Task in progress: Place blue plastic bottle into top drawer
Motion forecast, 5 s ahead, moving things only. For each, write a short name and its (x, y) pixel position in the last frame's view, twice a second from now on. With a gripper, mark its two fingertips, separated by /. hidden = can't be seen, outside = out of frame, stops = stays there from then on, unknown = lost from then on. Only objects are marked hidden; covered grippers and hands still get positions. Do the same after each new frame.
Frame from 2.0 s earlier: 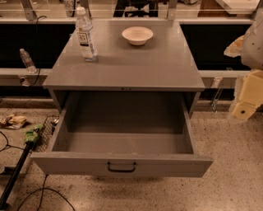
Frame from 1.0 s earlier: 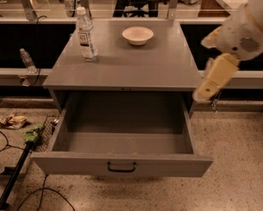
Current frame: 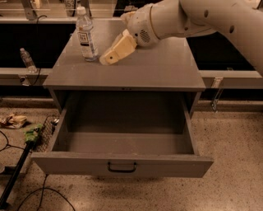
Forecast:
clear plastic bottle with white cap: (86, 36) (86, 36) (86, 36) (86, 36) (86, 36) (88, 34) (95, 26) (118, 8) hidden hidden (121, 36)
robot gripper: (102, 61)/(122, 17) (104, 59)/(123, 19) (100, 55)/(117, 30) (92, 52)/(106, 29) (83, 49)/(95, 28) (80, 41)/(91, 25) (87, 30)/(95, 20) (108, 8)/(116, 1) outside outside (110, 39)/(125, 31)

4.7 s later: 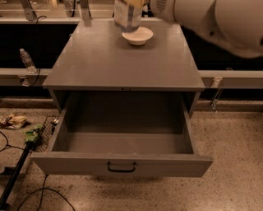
clear plastic bottle with white cap: (128, 1) (118, 54) (116, 76) (118, 84) (120, 91) (127, 101) (131, 113) (132, 123) (131, 124) (130, 125) (132, 121)
robot gripper: (117, 0)/(131, 0) (106, 58)/(122, 47) (105, 82)/(121, 67) (108, 90)/(123, 74) (111, 97)/(126, 81) (120, 108)/(132, 91) (125, 121)/(135, 103) (127, 131)/(137, 113) (125, 134)/(135, 115) (124, 134)/(135, 116) (126, 129)/(137, 112)

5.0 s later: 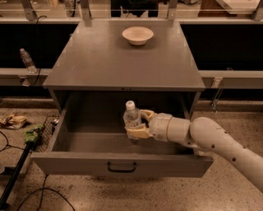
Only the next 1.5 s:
robot gripper: (126, 129)/(137, 112) (127, 137)/(149, 106) (131, 134)/(157, 103) (152, 113)/(166, 99)

